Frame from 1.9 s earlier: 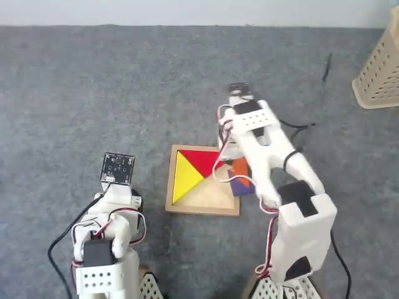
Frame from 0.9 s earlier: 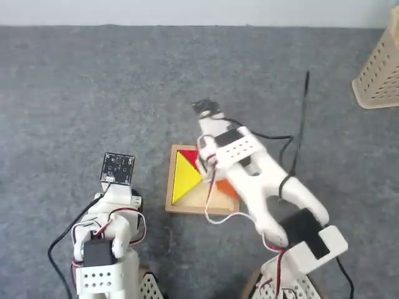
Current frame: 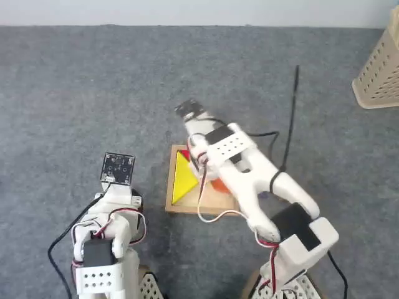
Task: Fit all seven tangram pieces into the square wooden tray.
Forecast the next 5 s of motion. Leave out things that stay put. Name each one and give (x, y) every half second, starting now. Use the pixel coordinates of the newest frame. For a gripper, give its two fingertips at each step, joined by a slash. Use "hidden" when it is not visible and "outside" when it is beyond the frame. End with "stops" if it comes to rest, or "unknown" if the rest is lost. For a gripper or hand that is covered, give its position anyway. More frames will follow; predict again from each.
orange parallelogram: (221, 183) (212, 191) (215, 193) (209, 189) (201, 196) (194, 199) stops
right gripper: (210, 178)/(224, 169) (201, 190)/(213, 179) (202, 188)/(215, 178) (219, 179)/(229, 173) (211, 189)/(218, 183) (203, 198)/(208, 193) (204, 197)/(209, 192) (269, 186)/(276, 183) (279, 188)/(291, 183) (264, 188)/(278, 180) (275, 189)/(291, 184)

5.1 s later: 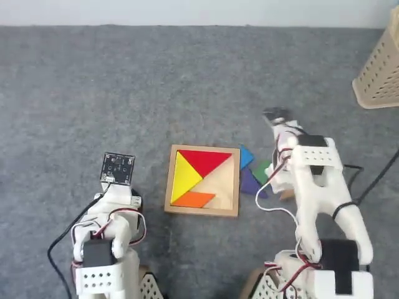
small tan triangle: (289, 191) (287, 192) hidden hidden hidden hidden (205, 186) (203, 187) (205, 189) (205, 190) hidden
right gripper: (279, 189)/(295, 185) (277, 193)/(293, 189) (263, 193)/(275, 188) (239, 191)/(248, 183) (215, 189)/(220, 178) (205, 190)/(208, 177) (206, 189)/(209, 178) (211, 186)/(217, 178) (208, 189)/(213, 183) (209, 183)/(214, 178) (202, 201)/(206, 195)

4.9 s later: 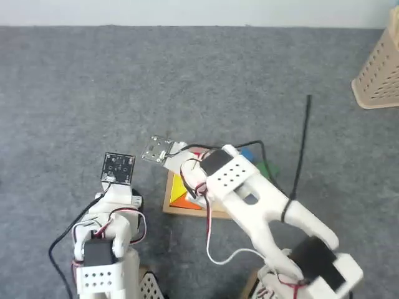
right gripper: (203, 202)/(206, 196) (201, 199)/(205, 193) (204, 196)/(208, 190) (205, 194)/(209, 188) (237, 177)/(244, 172) (259, 176)/(276, 165) (257, 179)/(276, 167) (258, 178)/(275, 167) (255, 184)/(271, 172) (257, 178)/(274, 167) (231, 181)/(247, 169)

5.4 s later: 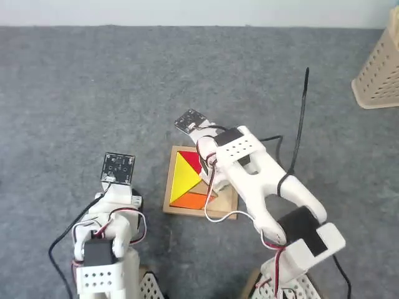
purple triangle: hidden hidden hidden (249, 186) (249, 186) (250, 187) (257, 182) (264, 175) (263, 174) (260, 175) (263, 177)
right gripper: (209, 184)/(226, 171) (209, 184)/(226, 171) (209, 183)/(227, 170) (212, 180)/(231, 167) (228, 179)/(246, 168) (246, 187)/(265, 177) (252, 188)/(271, 178) (258, 182)/(278, 174) (253, 181)/(272, 171) (247, 183)/(265, 170) (253, 181)/(268, 170)

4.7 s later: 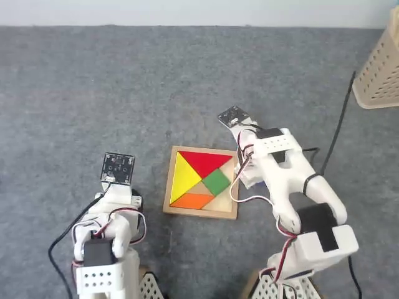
purple triangle: (259, 176) (265, 178) (246, 182) (227, 187) (216, 193) (214, 194) (214, 194) hidden (221, 202) stops
right gripper: (247, 183)/(265, 171) (257, 179)/(270, 170) (245, 186)/(251, 175) (232, 193)/(233, 180) (223, 199)/(219, 186) (221, 200)/(216, 188) (223, 205)/(217, 190) (225, 201)/(224, 189) (228, 178)/(237, 169) (239, 158)/(253, 150) (244, 158)/(259, 151)

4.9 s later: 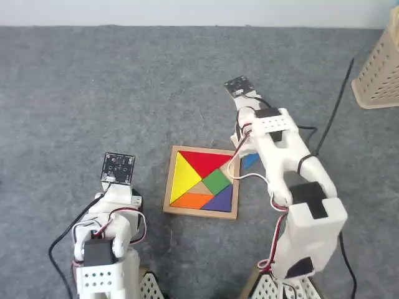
right gripper: (244, 157)/(259, 150) (246, 160)/(260, 154) (248, 162)/(260, 157) (245, 160)/(256, 154) (234, 159)/(246, 152) (225, 166)/(237, 157) (229, 170)/(242, 162) (236, 164)/(250, 159) (242, 158)/(257, 156) (243, 153)/(259, 154) (241, 152)/(257, 154)

